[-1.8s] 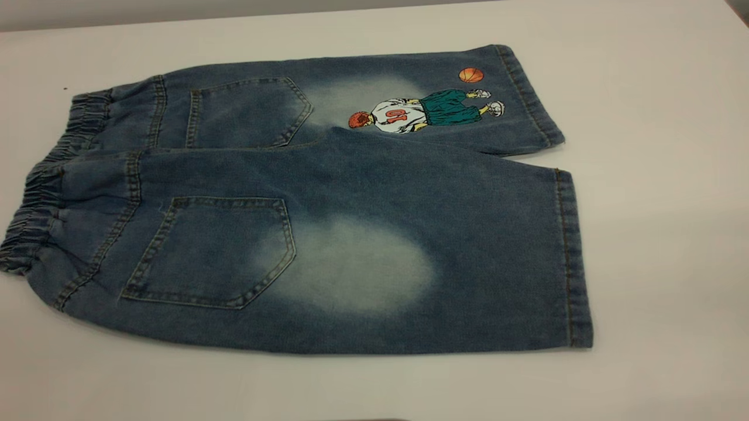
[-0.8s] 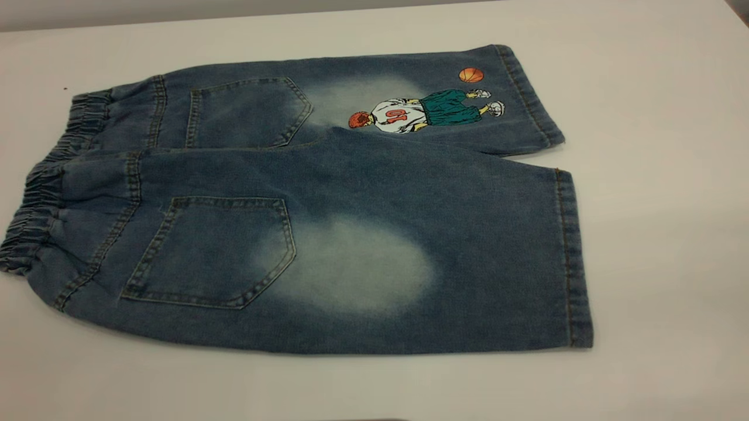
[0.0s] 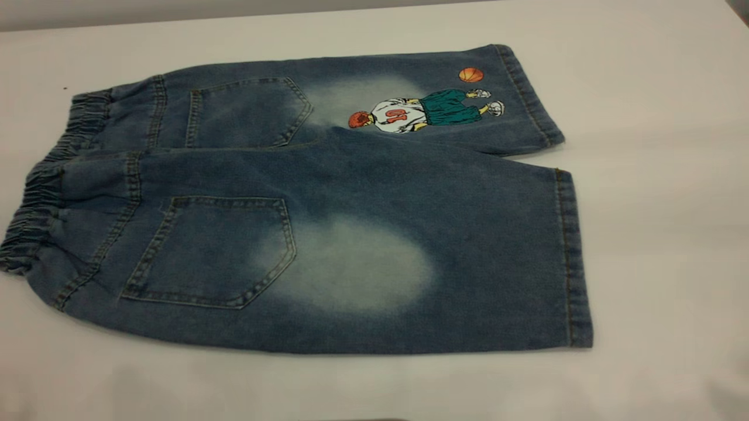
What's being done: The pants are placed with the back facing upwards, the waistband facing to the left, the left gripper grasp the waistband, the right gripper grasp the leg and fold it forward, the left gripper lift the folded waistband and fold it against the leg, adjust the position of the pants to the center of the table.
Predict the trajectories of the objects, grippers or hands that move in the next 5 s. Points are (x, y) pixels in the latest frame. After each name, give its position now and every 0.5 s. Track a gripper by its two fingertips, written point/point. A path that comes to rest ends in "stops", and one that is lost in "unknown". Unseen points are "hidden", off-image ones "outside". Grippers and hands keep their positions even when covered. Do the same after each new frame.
blue denim shorts: (311, 206) (311, 206) (311, 206) (311, 206) (313, 205) (317, 204) (318, 201) (299, 187) (280, 172) (284, 139) (300, 95)
robot's left gripper: outside outside outside outside/(12, 218) (33, 244)/(82, 242) (73, 227)/(81, 226) (70, 177)/(78, 177) (68, 182)/(76, 181) (65, 184)/(73, 183) (14, 137)/(24, 135) (71, 87)/(76, 81)
robot's right gripper: outside (687, 104)/(738, 120) (667, 67)/(715, 87) (666, 68)/(714, 88) (665, 67)/(713, 88) (660, 142)/(708, 165) (562, 308)/(613, 327) (497, 313)/(540, 334) (485, 291)/(488, 292) (476, 49)/(476, 52) (468, 11)/(468, 13)

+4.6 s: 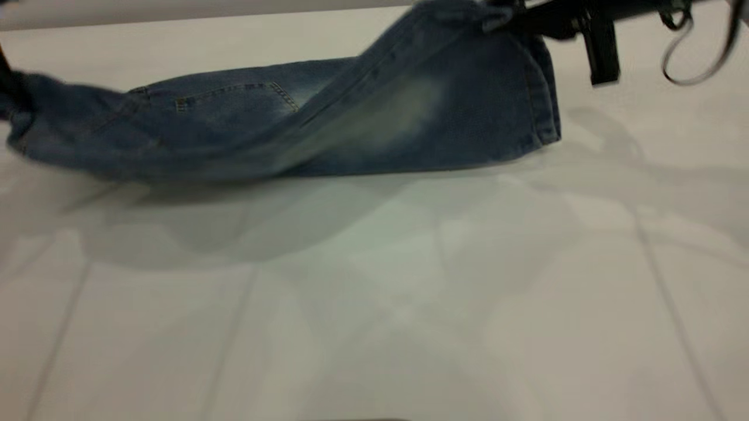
blue denim shorts: (310, 110) (297, 90) (297, 99) (298, 103) (299, 106) (305, 104) (306, 100) (284, 99) (295, 109) (349, 112) (357, 112)
robot's left gripper: (18, 104)/(27, 100) (88, 88)/(92, 81) (96, 62)/(116, 25) (38, 80)/(83, 53) (26, 126)/(71, 100) (83, 146)/(119, 124) (103, 81)/(110, 77) outside outside (354, 20)/(362, 20) (366, 65)/(409, 75)
robot's right gripper: (481, 12)/(482, 15) (464, 24)/(464, 27) outside/(455, 24) outside outside/(433, 1) outside/(429, 6) (306, 33)/(335, 63) (222, 112)/(254, 136) outside/(342, 16) outside outside

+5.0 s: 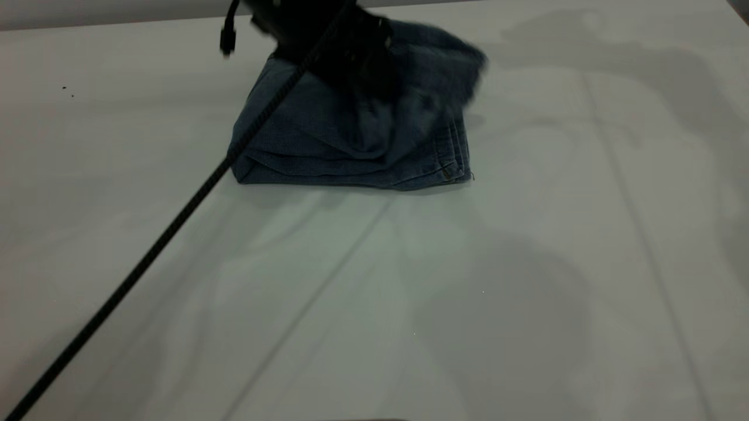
blue denim shorts: (357, 112) (372, 126) (372, 126) (375, 130) stops
robot's left gripper: (366, 65)/(409, 75) outside outside outside outside stops
robot's right gripper: outside outside (372, 108)/(410, 102) (376, 164)/(413, 158) outside outside stops

